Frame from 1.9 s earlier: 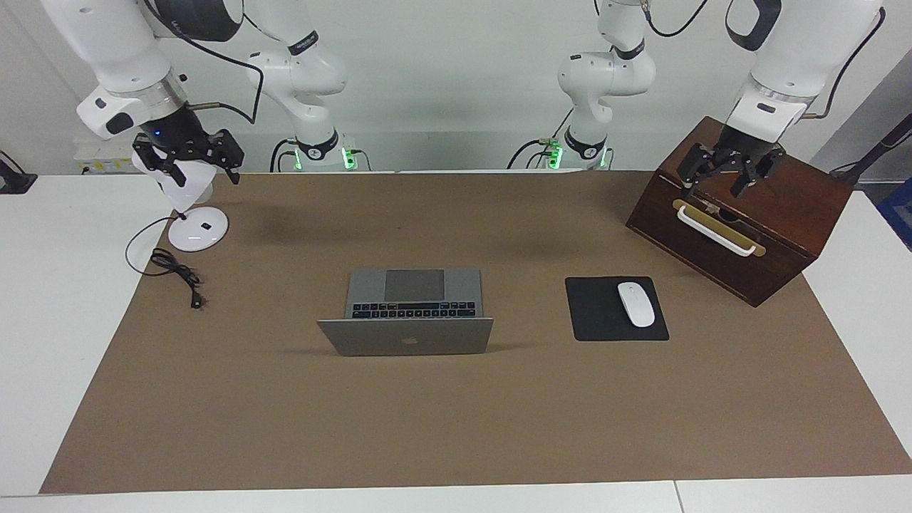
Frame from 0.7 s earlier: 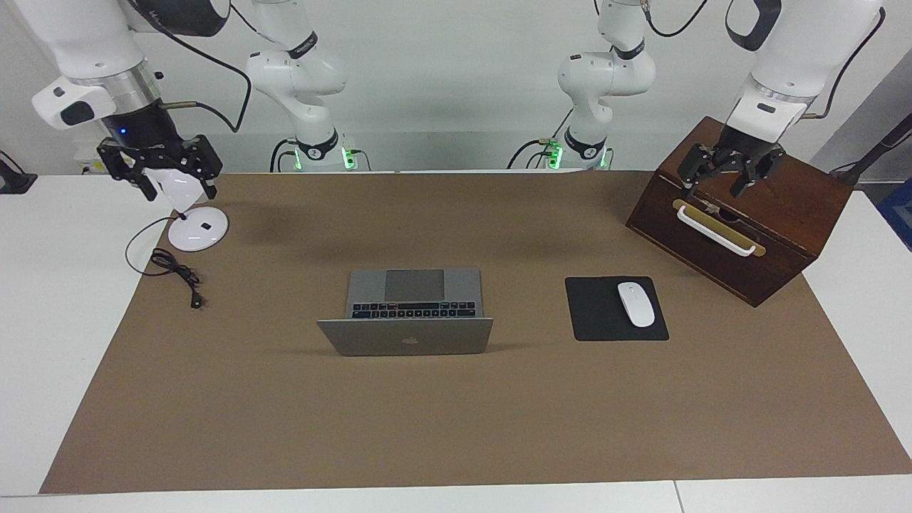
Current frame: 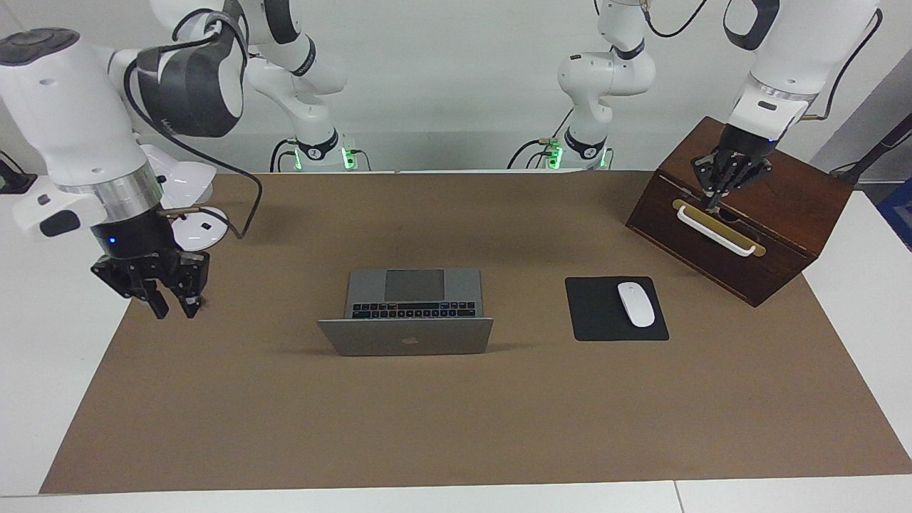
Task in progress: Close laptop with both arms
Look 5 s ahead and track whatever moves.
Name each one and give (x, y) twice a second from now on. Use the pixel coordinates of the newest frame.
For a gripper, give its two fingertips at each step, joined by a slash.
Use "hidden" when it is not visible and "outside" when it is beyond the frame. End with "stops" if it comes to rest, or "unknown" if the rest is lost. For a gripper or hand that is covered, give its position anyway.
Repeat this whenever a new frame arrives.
robot's left gripper: (709, 204)/(710, 204) (688, 220)/(688, 220) (628, 246)/(628, 246) (534, 256)/(534, 257) (481, 264)/(481, 265) (465, 278)/(465, 278) stops
robot's right gripper: (162, 314)/(192, 313) (253, 361)/(253, 361) (358, 359)/(359, 359) (403, 352)/(404, 352) (382, 344)/(383, 344) (383, 340)/(384, 340) (382, 340)/(382, 340) (384, 338)/(384, 338) (383, 335)/(383, 335) (384, 315)/(384, 314) (377, 295)/(377, 295)

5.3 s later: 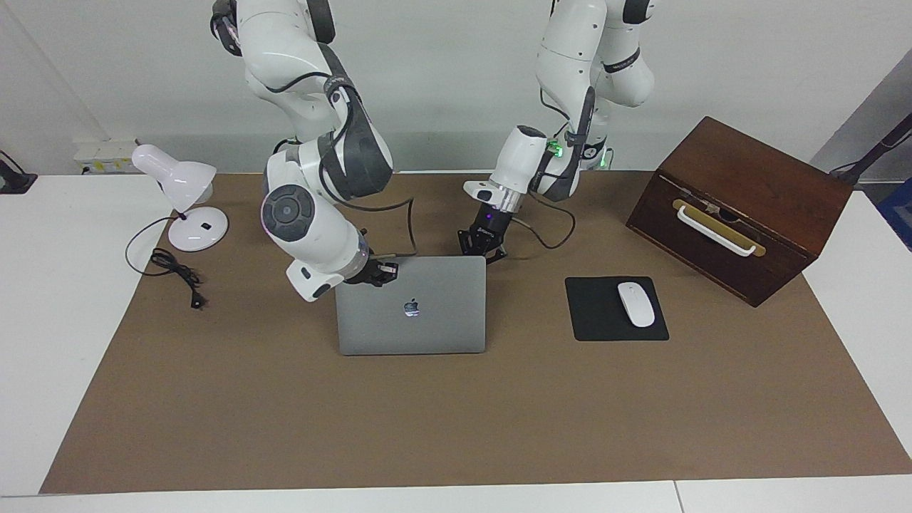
robot's left gripper: (468, 277)/(468, 277) (468, 277)/(468, 277) (468, 277)/(468, 277) (468, 277)/(468, 277) (468, 277)/(468, 277) (468, 277)/(468, 277) (468, 277)/(468, 277) (468, 276)/(469, 276) (475, 268)/(475, 268) (502, 230)/(502, 230) (546, 196)/(547, 196)
robot's right gripper: (379, 283)/(379, 283) (376, 277)/(377, 277) (376, 268)/(376, 268) (382, 258)/(382, 258) (383, 258)/(383, 258) (382, 256)/(382, 257) (378, 262)/(378, 262) (347, 303)/(348, 303) (251, 285)/(260, 285) (187, 219)/(228, 221) (170, 179)/(225, 183)

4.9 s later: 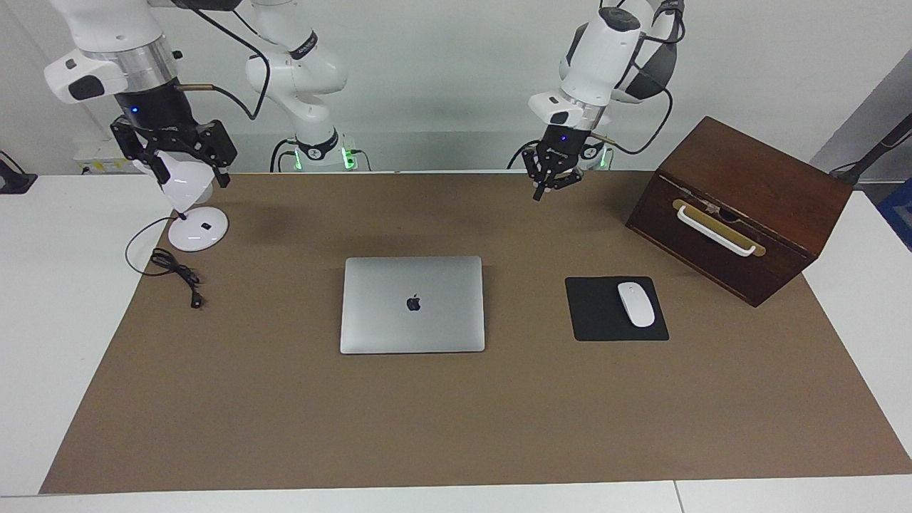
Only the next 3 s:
robot's left gripper: (539, 198)/(540, 198) (611, 180)/(628, 184) (667, 170)/(712, 175) (713, 169)/(763, 169) (709, 202)/(757, 202) stops
robot's right gripper: (168, 181)/(223, 184) (183, 179)/(238, 181) (188, 180)/(243, 182) (192, 181)/(247, 182) (178, 185)/(230, 188) stops

